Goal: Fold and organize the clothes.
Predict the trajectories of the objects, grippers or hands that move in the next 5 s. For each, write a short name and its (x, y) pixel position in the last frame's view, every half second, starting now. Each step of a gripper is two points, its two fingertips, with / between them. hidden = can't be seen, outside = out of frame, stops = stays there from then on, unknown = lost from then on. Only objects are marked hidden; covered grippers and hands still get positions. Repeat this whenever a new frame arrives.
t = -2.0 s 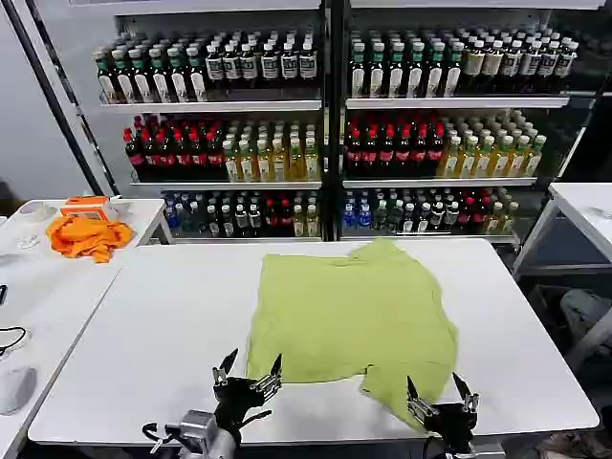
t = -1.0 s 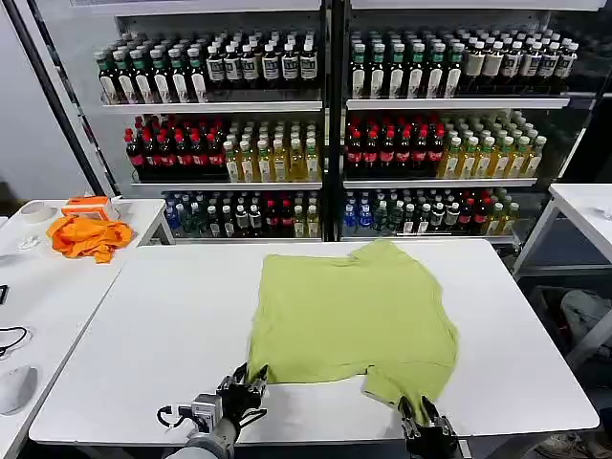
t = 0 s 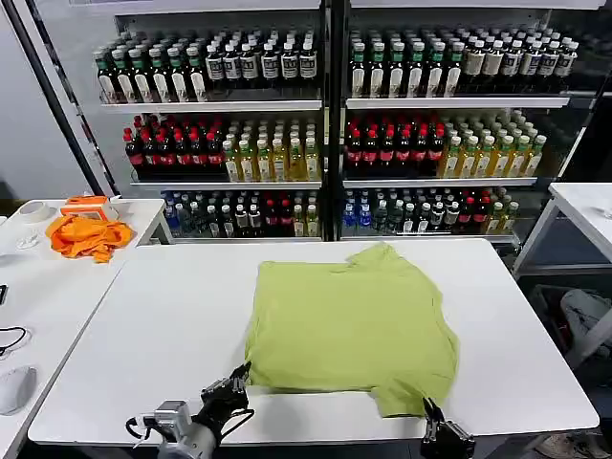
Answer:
green T-shirt: (353, 328) (352, 323) (350, 313) (350, 311) (350, 311) (350, 311) (350, 311) (350, 312) (350, 316) (347, 331) (343, 346)
robot's left gripper: (248, 365)/(249, 365) (248, 360)/(249, 360) (253, 347)/(254, 347) (256, 329)/(263, 329) (241, 331)/(272, 331) (245, 343)/(275, 342) (264, 341)/(265, 341) (266, 347)/(267, 347) (263, 350)/(264, 350) (252, 372)/(253, 372) (224, 395)/(259, 395)
robot's right gripper: (430, 391)/(430, 391) (434, 358)/(434, 358) (427, 333)/(427, 333) (419, 327)/(433, 325) (406, 335)/(439, 329) (427, 349)/(463, 347) (448, 358)/(448, 358) (443, 361)/(443, 361) (446, 363)/(446, 363) (448, 390)/(448, 390) (432, 401)/(472, 396)

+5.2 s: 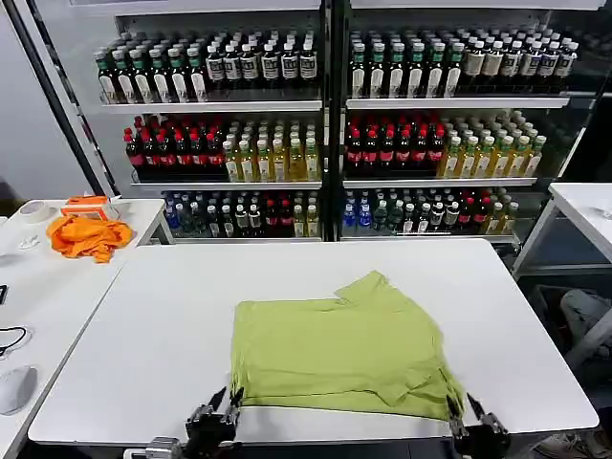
green T-shirt: (341, 352) (341, 352) (341, 352) (341, 352) (341, 352) (339, 355) (339, 354) (340, 356) (341, 362) (342, 369) (342, 373)
robot's left gripper: (216, 391)/(251, 392) (212, 342)/(244, 343) (229, 307)/(258, 308) (250, 305)/(252, 305) (252, 307)/(253, 307) (254, 308)/(254, 308) (250, 296)/(250, 296) (250, 307)/(250, 307) (252, 333)/(253, 334) (232, 343)/(262, 352) (225, 338)/(256, 346)
robot's right gripper: (437, 382)/(477, 377) (414, 324)/(448, 322) (379, 285)/(408, 284) (365, 273)/(381, 272) (367, 280)/(367, 280) (368, 280)/(368, 280) (375, 268)/(375, 268) (406, 281)/(406, 281) (428, 307)/(428, 307) (415, 328)/(451, 330) (414, 338)/(450, 339)

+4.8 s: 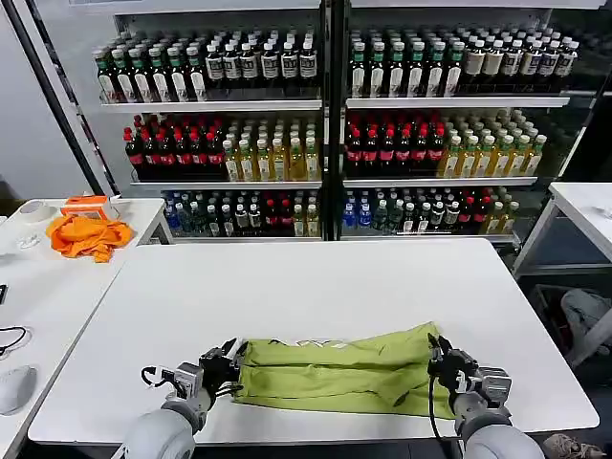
green T-shirt: (342, 373) (342, 373) (342, 373) (342, 373) (328, 372) (241, 362) (264, 361) (281, 363) (291, 365) stops
robot's left gripper: (228, 340)/(258, 350) (226, 342)/(258, 348) (254, 362)/(255, 362) (257, 368)/(258, 368) (234, 357)/(235, 357) (147, 335)/(148, 335) (215, 321)/(216, 320) (285, 340)/(309, 334) (302, 343)/(331, 343) (257, 341)/(287, 339) (234, 353)/(263, 351)
robot's right gripper: (412, 335)/(447, 336) (419, 341)/(456, 342) (420, 350)/(457, 351) (420, 352)/(458, 354) (417, 347)/(455, 348) (418, 340)/(455, 341) (423, 339)/(461, 340) (426, 337)/(464, 338) (424, 336)/(462, 337) (427, 336)/(465, 337) (430, 336)/(468, 337)

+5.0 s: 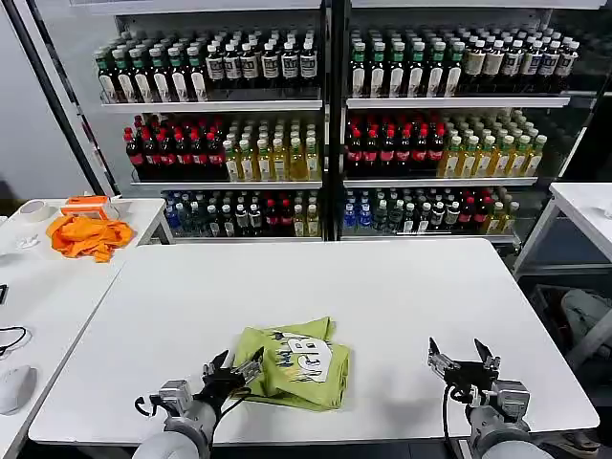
green T-shirt: (291, 365) (291, 365) (255, 357) (220, 348) (104, 312) (160, 335) (215, 334) (250, 333) (284, 331) (312, 330) (311, 329)
robot's left gripper: (234, 353)/(263, 351) (254, 357)/(255, 356) (256, 352)/(257, 351) (194, 324)/(194, 323) (99, 281)/(100, 281) (169, 303)/(170, 303) (251, 316)/(252, 316) (305, 301)/(334, 303) (332, 288)/(361, 288) (257, 285)/(287, 284) (218, 296)/(248, 294)
robot's right gripper: (430, 336)/(468, 337) (435, 336)/(474, 337) (437, 336)/(477, 338) (438, 329)/(478, 332) (440, 325)/(481, 328) (446, 324)/(487, 327) (449, 320)/(490, 324) (449, 319)/(489, 323) (441, 311)/(480, 313) (380, 315)/(411, 318) (358, 320)/(358, 320)

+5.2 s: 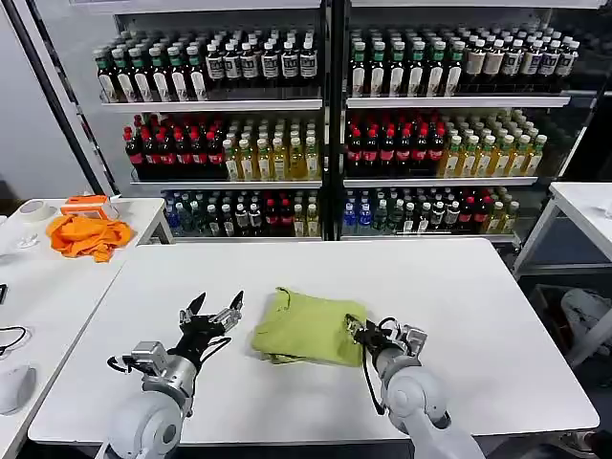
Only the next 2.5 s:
green T-shirt: (311, 329) (317, 325) (339, 313) stops
robot's left gripper: (212, 296)/(243, 294) (204, 296)/(236, 294) (207, 294)/(238, 292) (207, 289)/(240, 289) (212, 295)/(248, 297) (211, 308)/(248, 310)
robot's right gripper: (354, 317)/(354, 317) (356, 305)/(356, 305) (361, 284)/(389, 286) (388, 283)/(420, 281) (427, 302)/(466, 301) (441, 305)/(486, 305)

